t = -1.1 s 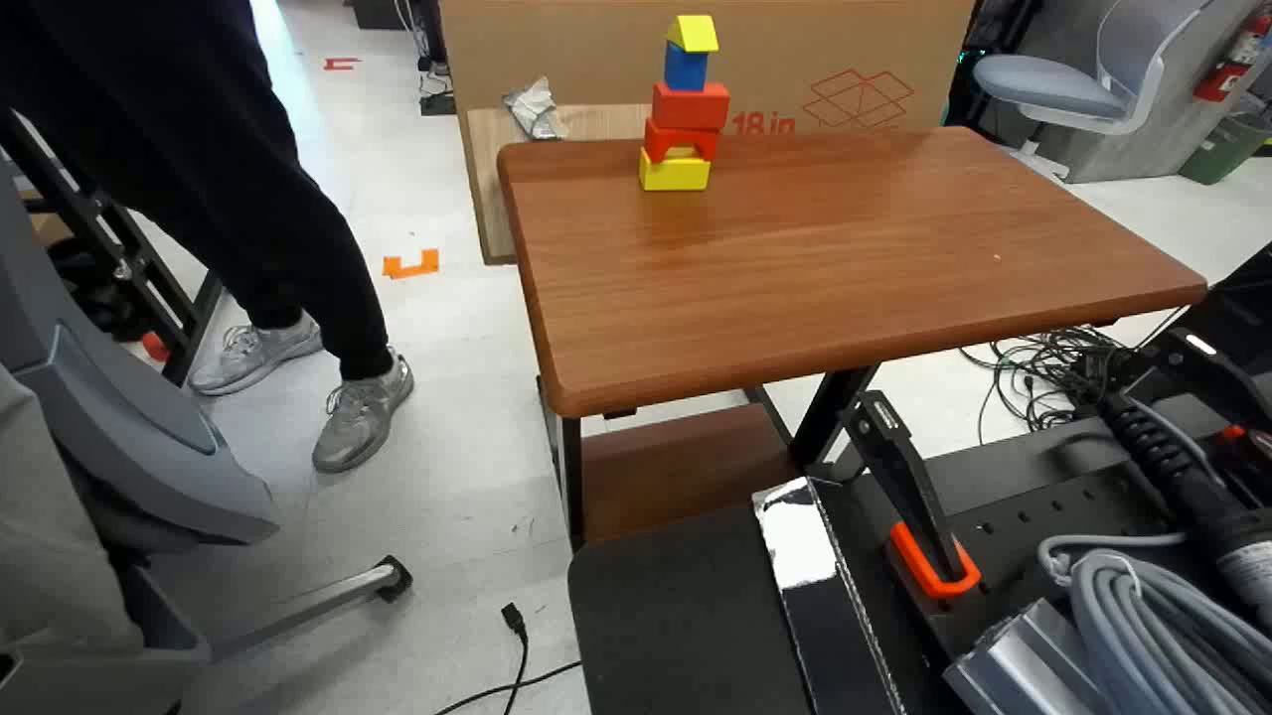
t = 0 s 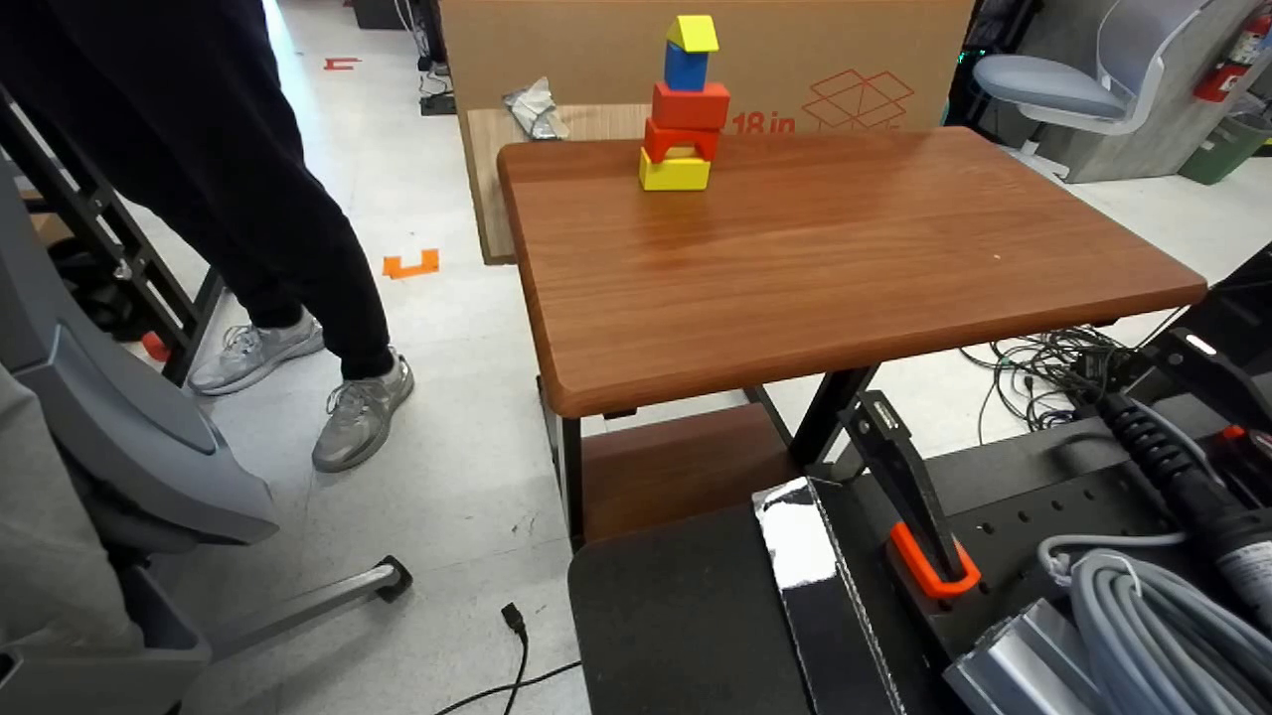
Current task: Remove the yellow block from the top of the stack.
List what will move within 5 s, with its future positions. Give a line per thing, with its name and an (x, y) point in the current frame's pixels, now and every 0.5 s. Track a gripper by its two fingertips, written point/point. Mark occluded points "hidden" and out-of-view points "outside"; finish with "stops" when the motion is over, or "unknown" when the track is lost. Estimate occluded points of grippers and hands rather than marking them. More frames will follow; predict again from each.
black robot gripper: outside outside outside outside outside outside outside outside (647, 19)/(751, 24) (641, 31)/(734, 31) (661, 28)/(715, 26)

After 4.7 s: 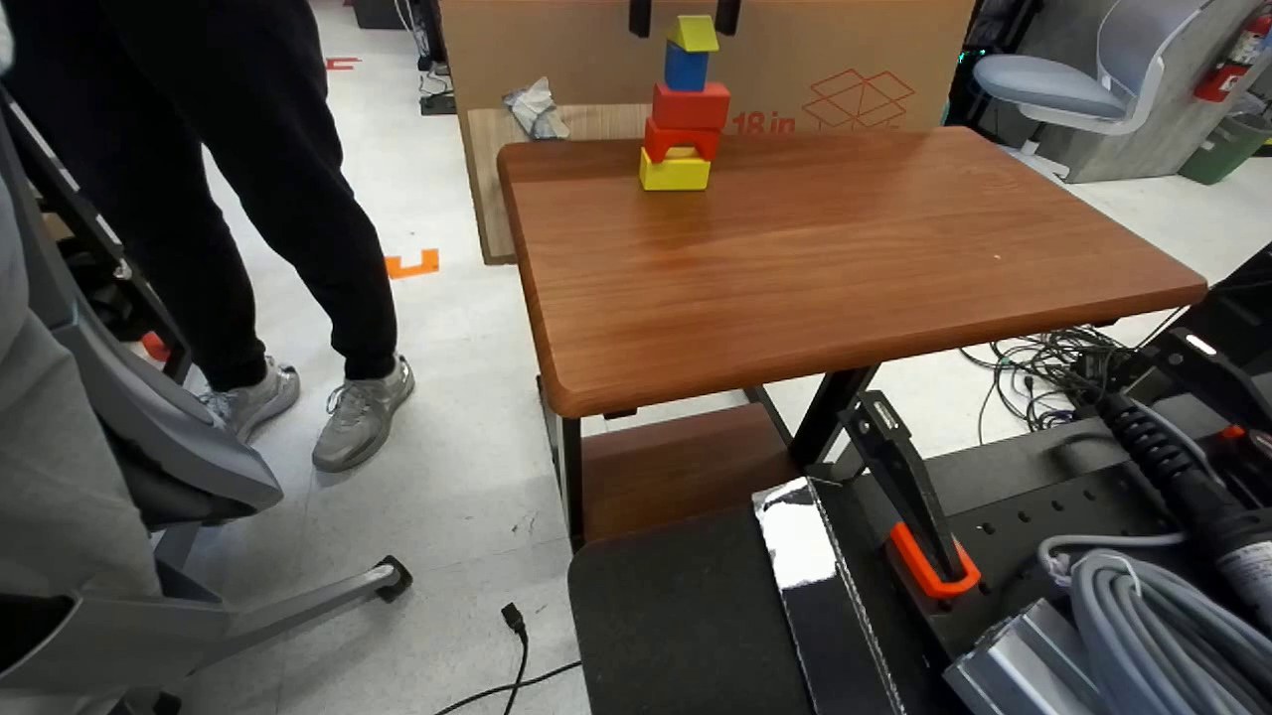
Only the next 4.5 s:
yellow triangular block: (694, 34) (694, 30) hidden hidden hidden (924, 135) (899, 171) (880, 198) stops
black robot gripper: (642, 34)/(725, 32) (670, 24)/(711, 23) outside outside outside (907, 128)/(945, 132) (884, 163)/(920, 167) (861, 184)/(903, 189) (844, 138)/(916, 147) (841, 69)/(936, 83)

